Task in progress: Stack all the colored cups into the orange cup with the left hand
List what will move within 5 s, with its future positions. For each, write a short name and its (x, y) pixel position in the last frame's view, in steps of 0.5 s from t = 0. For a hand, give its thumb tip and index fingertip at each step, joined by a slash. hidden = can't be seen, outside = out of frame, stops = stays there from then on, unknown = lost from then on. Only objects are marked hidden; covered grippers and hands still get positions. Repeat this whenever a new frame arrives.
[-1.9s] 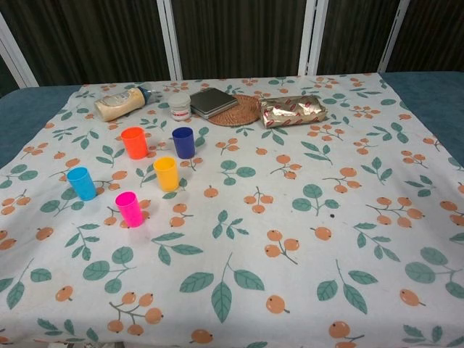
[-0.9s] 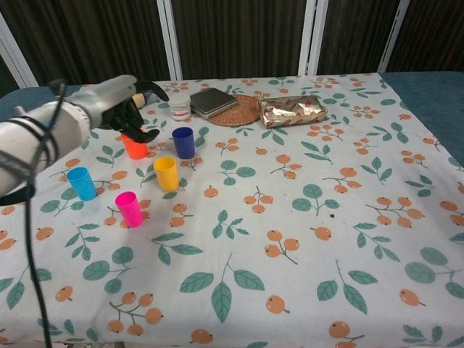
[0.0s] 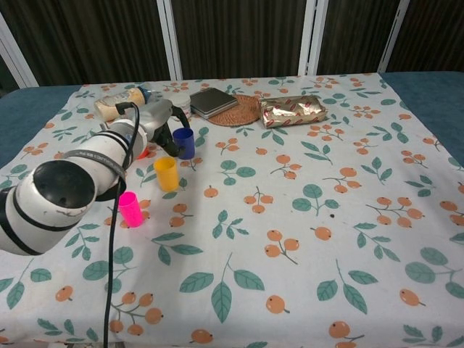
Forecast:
dark blue cup: (184, 143) (186, 140) (167, 127) (131, 117) (129, 133) (135, 142) stops
yellow cup: (167, 174) (167, 174) (167, 174) (167, 174) (167, 174) (167, 174) (167, 174) (166, 174) (167, 156) (138, 107) (132, 123)
five-fingered robot hand: (184, 149)/(188, 129) (187, 145)/(190, 126) (167, 132)/(169, 112) (130, 122)/(133, 101) (132, 133)/(135, 103) (160, 140)/(168, 91) (162, 177)/(175, 138) (161, 181)/(170, 158) (164, 162)/(167, 140) (135, 113)/(135, 91) (129, 128)/(131, 105)

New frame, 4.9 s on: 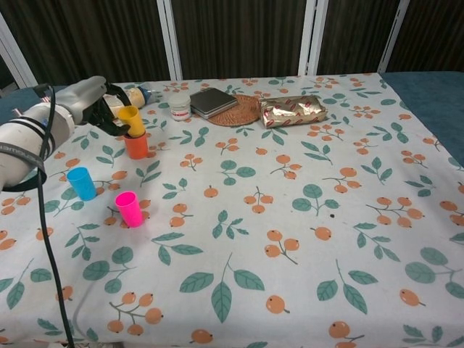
yellow cup: (131, 121) (133, 133) (134, 138) stops
light blue cup: (82, 183) (82, 183) (82, 183) (82, 183) (82, 184) (85, 168) (105, 123) (121, 112) (130, 132) (134, 140) (134, 140)
five-fingered robot hand: (129, 127)/(130, 106) (128, 133)/(132, 103) (93, 166)/(107, 126) (76, 187)/(92, 155) (78, 191)/(87, 169) (83, 174)/(88, 153) (105, 129)/(105, 108) (122, 117)/(120, 97) (129, 129)/(126, 95) (117, 163)/(124, 113) (108, 207)/(125, 154)

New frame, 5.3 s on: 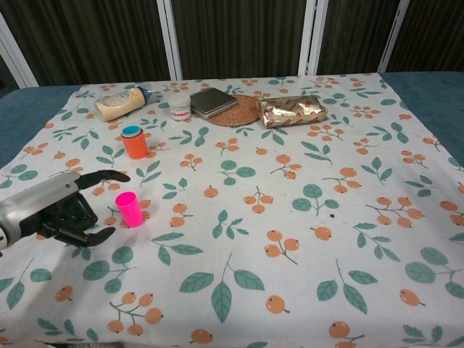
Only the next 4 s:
pink cup: (130, 210) (129, 210) (126, 202) (125, 159) (126, 110) (129, 117) (130, 128) (133, 139) (133, 139)
five-fingered robot hand: (115, 229)/(130, 180) (128, 220)/(139, 194) (129, 208)/(137, 194) (130, 164)/(132, 149) (132, 114)/(130, 97) (135, 121)/(133, 103) (131, 130)/(130, 106) (115, 133)/(118, 83) outside

